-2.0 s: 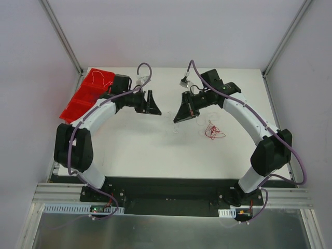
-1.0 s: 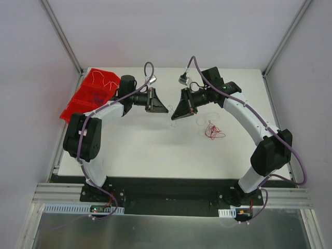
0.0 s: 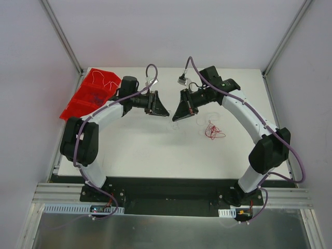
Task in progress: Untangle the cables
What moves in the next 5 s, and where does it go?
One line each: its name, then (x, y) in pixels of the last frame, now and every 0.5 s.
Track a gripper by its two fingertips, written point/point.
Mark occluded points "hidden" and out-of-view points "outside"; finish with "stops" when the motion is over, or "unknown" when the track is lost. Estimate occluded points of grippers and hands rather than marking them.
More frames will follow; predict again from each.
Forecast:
white cable: (175, 123) (173, 122) (164, 119) (152, 119) (135, 112) (111, 82) (108, 81) (104, 77) (105, 81) (105, 84) (105, 84)
robot's left gripper: (167, 114)/(170, 113) (168, 113)/(169, 113) (145, 103)/(146, 103) (140, 108)/(141, 108) (126, 107)/(127, 107) (104, 68)/(105, 68) (97, 61)/(97, 60) (90, 56)/(91, 56) (92, 70)/(93, 69) (95, 84)/(104, 80) (148, 113)/(156, 113)
robot's right gripper: (173, 120)/(173, 120) (173, 119)/(173, 119) (183, 123)/(183, 123) (177, 127)/(178, 126) (191, 118)/(197, 119) (191, 122)/(196, 123) (196, 124)/(202, 125) (197, 125)/(203, 126) (198, 124)/(204, 125) (207, 118)/(214, 121) (209, 126)/(217, 129)

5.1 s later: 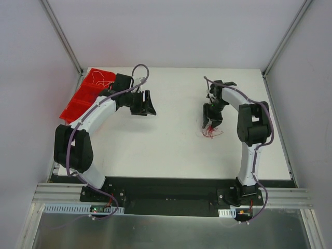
white cable: (203, 125) (172, 132) (172, 132) (172, 132) (168, 129) (133, 95) (106, 70) (102, 67) (100, 70) (99, 73) (99, 77)
red cable: (211, 131) (185, 146) (185, 146) (185, 146) (185, 146) (188, 145) (194, 145) stops
robot's left gripper: (148, 114)/(156, 113) (153, 121)/(161, 118) (170, 120)/(179, 121) (172, 127)/(177, 128) (170, 120)/(171, 120) (127, 84)/(128, 84) (101, 60)/(101, 59) (98, 53)/(99, 53) (93, 57)/(94, 56) (96, 73)/(97, 73) (96, 84)/(104, 79)
robot's right gripper: (204, 128)/(210, 129) (188, 139)/(197, 138) (188, 139)/(196, 139) (186, 140)/(195, 140) (185, 145)/(191, 145) (192, 143)/(192, 143) (199, 144)/(199, 144) stops

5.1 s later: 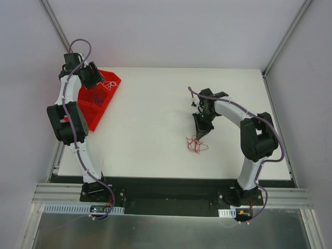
red cable: (196, 145) (189, 141) (184, 139) (184, 139) (184, 139) (188, 135) (199, 126) (210, 116) (175, 88) (182, 116) (187, 132)
robot's left gripper: (97, 85)/(105, 80) (139, 110)/(146, 108) (173, 132)/(179, 130) (173, 140)/(180, 139) (172, 141)/(179, 140) (173, 137)/(180, 136) (173, 135)/(174, 135) (152, 108)/(155, 109) (145, 92)/(151, 92) (147, 104)/(153, 104) (175, 130)/(184, 130)
robot's right gripper: (197, 139)/(197, 139) (178, 137)/(185, 136) (192, 141)/(198, 142) (187, 142)/(192, 143) (189, 147)/(189, 147) (189, 144)/(189, 144) (192, 141)/(192, 141) (210, 106)/(210, 106) (208, 69)/(208, 69) (205, 133)/(205, 133) (205, 131)/(205, 131)

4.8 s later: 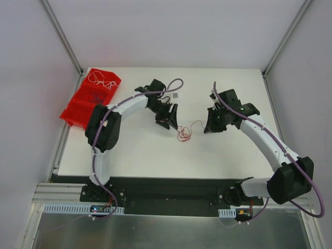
red cable: (187, 132) (186, 132) (187, 133) (179, 110) (170, 95) (163, 101) (160, 121) (161, 132) (161, 134) (161, 136) (153, 131)
robot's left gripper: (170, 127)/(177, 127) (180, 124)/(183, 124) (182, 130)/(184, 130) (164, 111)/(165, 111) (123, 84)/(124, 84) (100, 94)/(101, 94) (143, 114)/(143, 114) (147, 124)/(156, 126) (143, 120)/(157, 123) (147, 128)/(161, 130) (153, 130)/(153, 131)
robot's right gripper: (205, 132)/(205, 132) (205, 131)/(205, 131) (205, 131)/(205, 131) (220, 121)/(220, 121) (253, 107)/(253, 107) (264, 105)/(264, 105) (205, 111)/(205, 111) (184, 124)/(184, 124) (170, 126)/(174, 128) (192, 122)/(201, 126) (193, 127)/(201, 130)

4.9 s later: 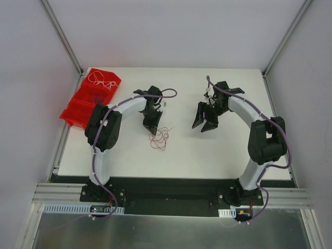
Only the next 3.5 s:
red cable: (160, 138) (125, 102) (103, 99) (87, 111) (87, 113) stops
robot's left gripper: (155, 134)/(155, 134) (119, 98)/(120, 98) (74, 93)/(75, 92) (78, 112)/(78, 111) (80, 121)/(80, 120) (82, 122)/(83, 120) (75, 115)/(78, 106) (95, 102)/(105, 91)
robot's right gripper: (193, 127)/(201, 131) (193, 127)/(201, 130) (192, 130)/(200, 132) (196, 132)/(203, 134) (198, 133)/(206, 135) (198, 133)/(206, 135) (198, 133)/(206, 135) (201, 131)/(210, 132)

